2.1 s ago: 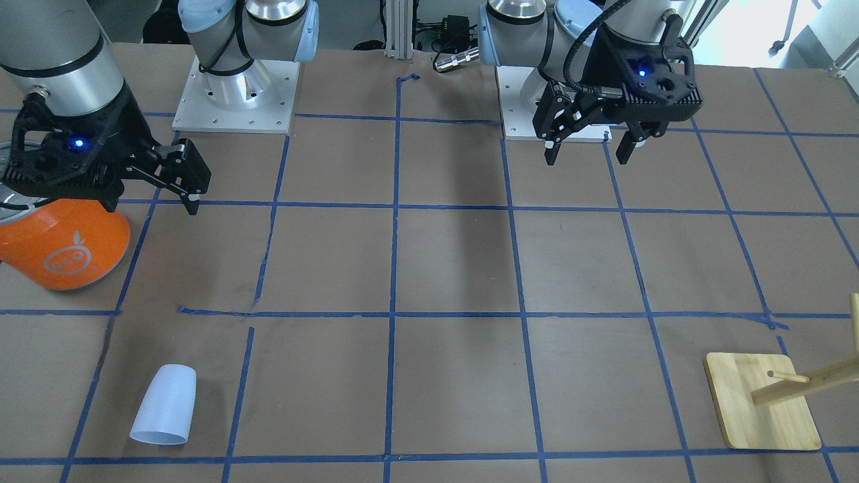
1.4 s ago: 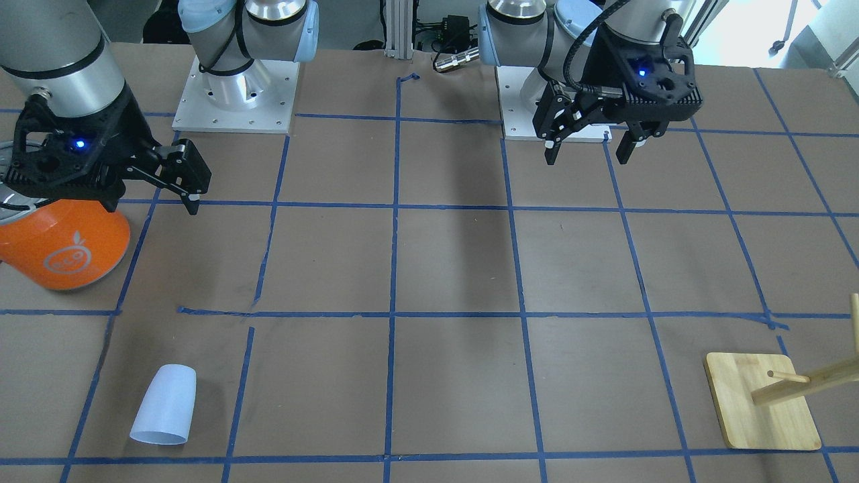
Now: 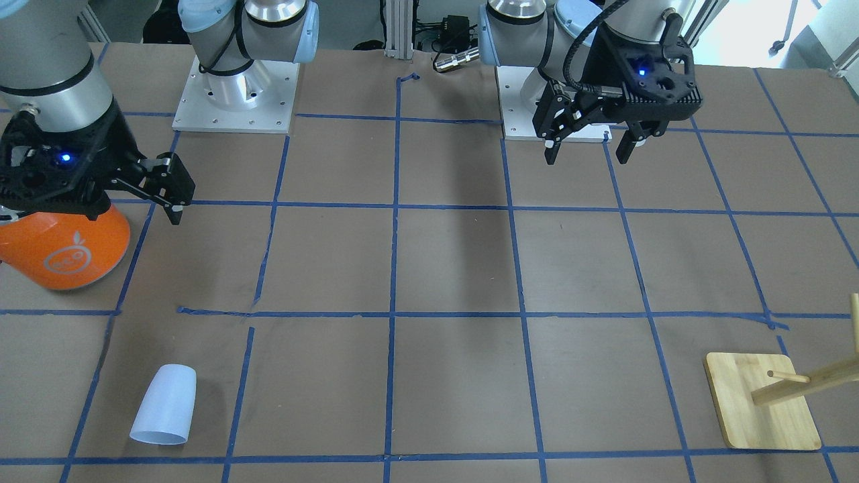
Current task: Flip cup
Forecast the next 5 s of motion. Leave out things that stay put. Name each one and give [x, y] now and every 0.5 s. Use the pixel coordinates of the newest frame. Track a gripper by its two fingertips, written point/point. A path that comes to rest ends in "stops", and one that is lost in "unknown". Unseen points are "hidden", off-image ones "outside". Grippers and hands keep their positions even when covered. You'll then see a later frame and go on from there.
pale blue cup: [165, 405] [165, 405] [165, 405] [165, 405] [165, 405] [166, 409] [196, 409] [310, 395] [387, 370] [424, 348] [448, 337]
robot's right gripper: [174, 219]/[98, 215] [129, 251]/[52, 249] [140, 329]/[69, 330] [171, 377]/[110, 373] [193, 403]/[140, 395] [195, 421]/[145, 414] [211, 427]/[165, 423] [330, 398]/[281, 409] [410, 360]/[376, 387] [449, 332]/[442, 367] [455, 325]/[461, 359]

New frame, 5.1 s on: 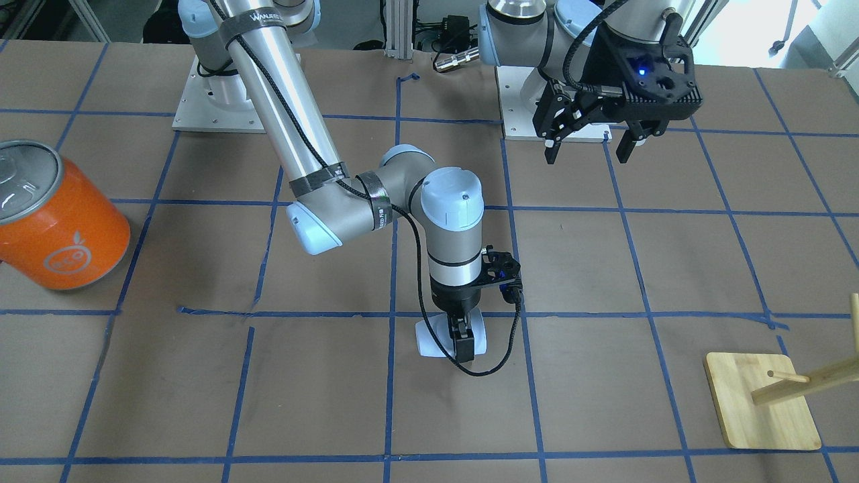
robot's left gripper: [616, 160]/[551, 161] [616, 159]/[551, 161] [616, 160]/[551, 161] [616, 160]/[551, 161] [617, 159]/[551, 161] [616, 161]/[551, 162] [602, 200]/[540, 199] [573, 279]/[520, 277] [532, 328]/[488, 323] [485, 337]/[452, 332] [458, 339]/[448, 337]
robot's right gripper: [455, 325]/[462, 359] [454, 323]/[459, 357] [457, 318]/[461, 352] [460, 314]/[463, 355] [459, 301]/[457, 345] [403, 322]/[364, 363] [278, 323]/[208, 337] [221, 222]/[150, 223] [220, 205]/[149, 205] [219, 195]/[147, 195] [218, 193]/[146, 192]

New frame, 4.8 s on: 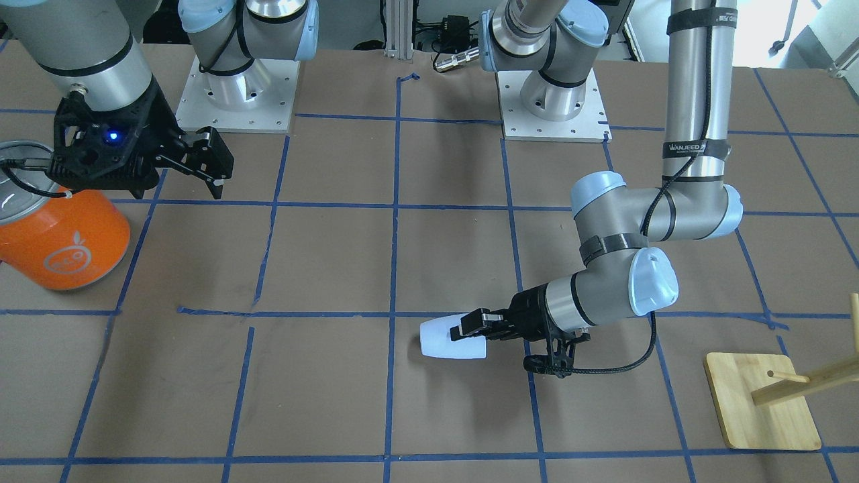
pale blue cup: [454, 337] [461, 348] [510, 368] [584, 393] [601, 383] [612, 376] stops
robot's left gripper: [469, 338]/[450, 335] [454, 341]/[451, 341] [485, 375]/[482, 376] [569, 392]/[565, 393] [597, 378]/[592, 378] [606, 375]/[585, 371] [650, 356]/[589, 346] [653, 272]/[588, 273] [619, 195]/[554, 199] [619, 175]/[553, 180] [630, 193]/[561, 198]

